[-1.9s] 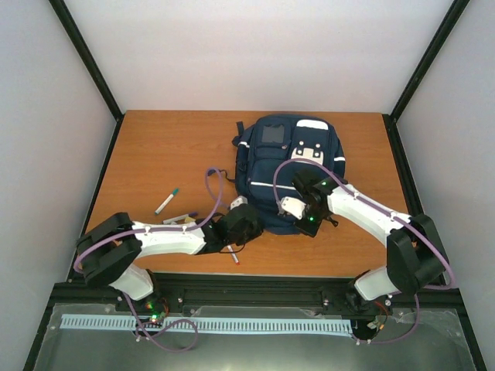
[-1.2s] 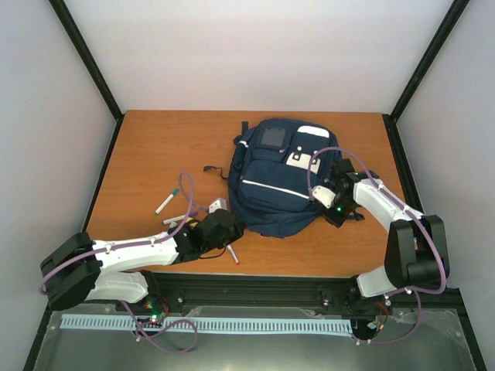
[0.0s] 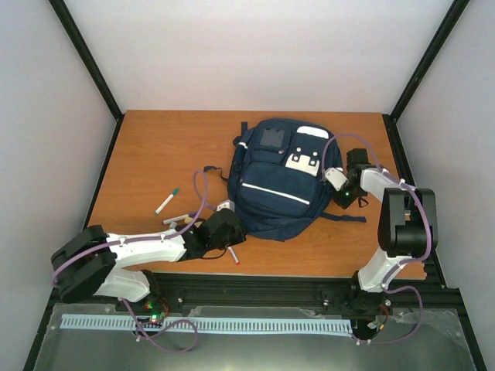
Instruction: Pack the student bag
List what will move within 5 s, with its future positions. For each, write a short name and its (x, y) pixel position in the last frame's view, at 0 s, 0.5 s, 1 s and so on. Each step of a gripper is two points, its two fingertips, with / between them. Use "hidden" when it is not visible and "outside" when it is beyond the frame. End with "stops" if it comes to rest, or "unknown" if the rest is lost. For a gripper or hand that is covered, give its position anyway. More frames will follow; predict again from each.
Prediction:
navy backpack: (284, 179) (287, 179) (292, 179) (292, 179) (292, 179) (292, 179) (292, 179) (292, 179) (294, 180) (297, 184) (301, 188)
left gripper: (244, 226)/(244, 231) (257, 227)/(257, 235) (290, 231)/(288, 243) (270, 222)/(266, 242) (238, 202)/(236, 225) (214, 190)/(214, 214) (238, 162)/(238, 176) (239, 142)/(241, 155) (243, 146)/(244, 155) (243, 144)/(244, 155) (243, 142)/(244, 155)
right gripper: (333, 199)/(336, 203) (337, 191)/(346, 206) (330, 199)/(339, 215) (325, 198)/(337, 214) (322, 193)/(334, 209) (320, 192)/(332, 207) (327, 189)/(335, 203) (344, 151)/(346, 164) (347, 153)/(348, 166) (355, 163)/(357, 177) (364, 172)/(366, 189)

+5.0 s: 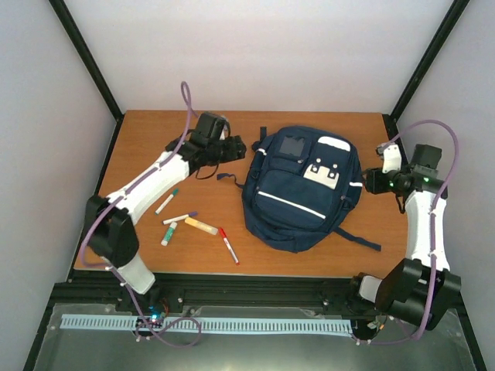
red-capped marker: (229, 246) (229, 246) (229, 246) (229, 246) (230, 246) (230, 247) (229, 248) (225, 247) (222, 239) (221, 234) (234, 227)
left gripper: (243, 141)/(244, 155) (235, 184)/(242, 192) (228, 226)/(240, 229) (224, 247)/(238, 247) (225, 247)/(239, 247) (228, 248)/(233, 248) (226, 249)/(231, 250) (221, 248)/(226, 250) (221, 243)/(224, 247) (220, 237)/(223, 241) (233, 230)/(235, 234)
right gripper: (364, 173)/(367, 189) (344, 182)/(350, 197) (324, 190)/(334, 204) (314, 194)/(326, 207) (314, 194)/(326, 207) (314, 194)/(326, 207) (313, 194)/(325, 207) (305, 199)/(318, 210) (288, 214)/(302, 221) (284, 212)/(297, 218) (289, 199)/(296, 204)

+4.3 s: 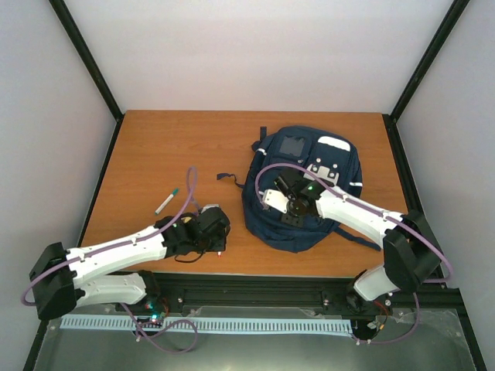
red-capped marker: (220, 234) (224, 233) (254, 216) (276, 202) (290, 187) hidden (301, 179) hidden hidden hidden hidden
left gripper: (219, 238)/(221, 242) (223, 236)/(225, 240) (254, 219)/(255, 224) (276, 204)/(277, 208) (290, 187)/(291, 192) (296, 178)/(298, 182) (293, 175)/(294, 184) (269, 189)/(271, 200) (234, 213)/(237, 223) (197, 226)/(210, 218) (188, 231)/(204, 219)
right gripper: (283, 216)/(299, 223) (286, 205)/(295, 210) (294, 189)/(298, 192) (297, 183)/(301, 186) (299, 179)/(303, 182) (302, 177)/(307, 180) (303, 175)/(307, 178) (303, 179)/(307, 182) (304, 186)/(308, 189) stops

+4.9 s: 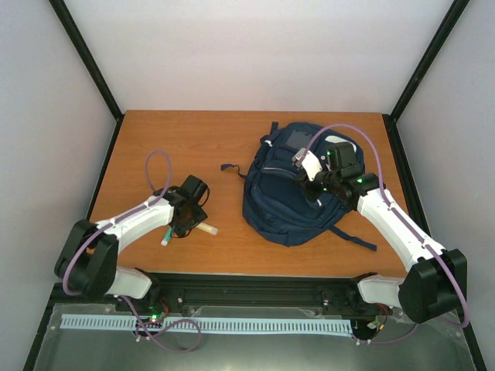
yellow highlighter: (201, 226) (200, 226) (205, 229) (219, 237) (214, 243) (213, 244) (244, 216) (270, 202) (289, 191) (296, 187) (297, 189)
left gripper: (187, 231)/(204, 219) (193, 230)/(204, 220) (200, 229)/(208, 224) (215, 233)/(222, 232) (211, 239)/(219, 239) (210, 240)/(217, 242) (244, 212)/(244, 219) (268, 198)/(270, 204) (286, 187)/(288, 193) (294, 182)/(293, 191) (289, 187)/(286, 198)

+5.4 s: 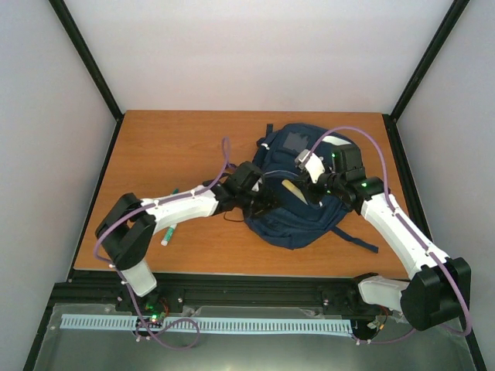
navy backpack: (302, 185) (303, 185) (315, 175) (320, 171) (320, 171) (320, 171) (319, 172) (316, 173) (313, 178) (310, 183) (309, 184)
yellow highlighter: (295, 192) (295, 192) hidden hidden hidden hidden hidden (309, 177) (307, 181) (305, 186) (304, 187)
left gripper: (278, 196)/(275, 207) (273, 207)/(270, 214) (288, 196)/(285, 200) (292, 190)/(290, 194) (290, 191)/(288, 195) (290, 191)/(287, 195) (286, 192)/(283, 196) (276, 195)/(273, 201) (233, 210)/(243, 210) (180, 229)/(206, 222) (162, 234)/(195, 224)
right gripper: (303, 186)/(307, 189) (302, 187)/(306, 190) (303, 189)/(308, 193) (305, 197)/(314, 204) (305, 201)/(317, 210) (304, 199)/(315, 205) (306, 191)/(312, 195) (310, 182)/(314, 185) (311, 184)/(314, 187) (310, 190)/(314, 193) (310, 192)/(314, 195)

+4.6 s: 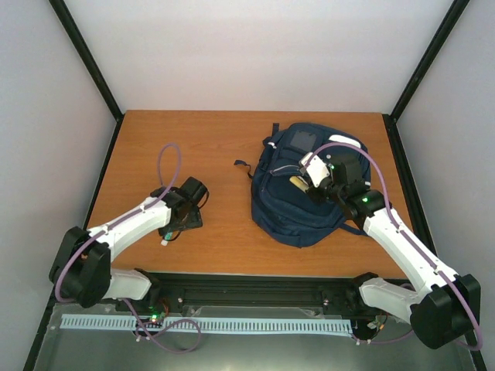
green and white glue stick: (169, 233) (169, 234) (172, 235) (175, 239) (175, 242) (178, 243) (182, 244) (188, 246) (216, 232) (262, 208) (291, 190)
left gripper: (166, 234)/(196, 225) (161, 234)/(195, 224) (166, 235)/(196, 225) (168, 240)/(195, 230) (165, 244)/(192, 235) (165, 247)/(193, 238) (174, 245)/(191, 242) (183, 245)/(192, 244) (215, 227)/(219, 230) (262, 202)/(263, 208) (289, 183)/(290, 190)
right gripper: (310, 192)/(314, 195) (310, 192)/(314, 195) (311, 191)/(315, 194) (311, 191)/(315, 194) (311, 191)/(315, 194) (311, 191)/(315, 194) (311, 191)/(315, 194) (311, 191)/(315, 194) (311, 191)/(315, 194) (310, 185)/(314, 188) (308, 178)/(312, 181)

